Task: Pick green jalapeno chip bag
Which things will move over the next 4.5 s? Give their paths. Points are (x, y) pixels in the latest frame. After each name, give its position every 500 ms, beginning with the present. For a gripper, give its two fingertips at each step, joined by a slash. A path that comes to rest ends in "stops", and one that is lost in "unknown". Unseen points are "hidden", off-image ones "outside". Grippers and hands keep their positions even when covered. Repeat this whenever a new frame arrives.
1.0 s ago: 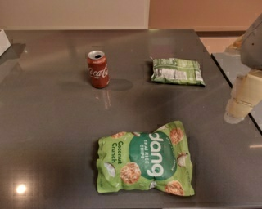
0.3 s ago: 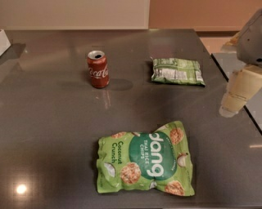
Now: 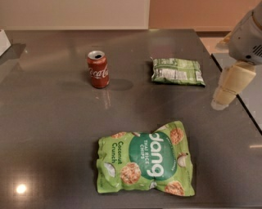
green jalapeno chip bag: (177, 72) (177, 72) (177, 72) (177, 72) (177, 72) (177, 71) (176, 70) (175, 69) (175, 65) (175, 53)
robot gripper: (217, 106)/(217, 47) (205, 97)/(208, 46) (195, 89)/(200, 46) (187, 84)/(192, 48) (183, 85)/(187, 53) (181, 85)/(183, 58) (180, 80)/(182, 61) (179, 75)/(180, 64) (179, 71)/(180, 62) (179, 59)/(180, 50)

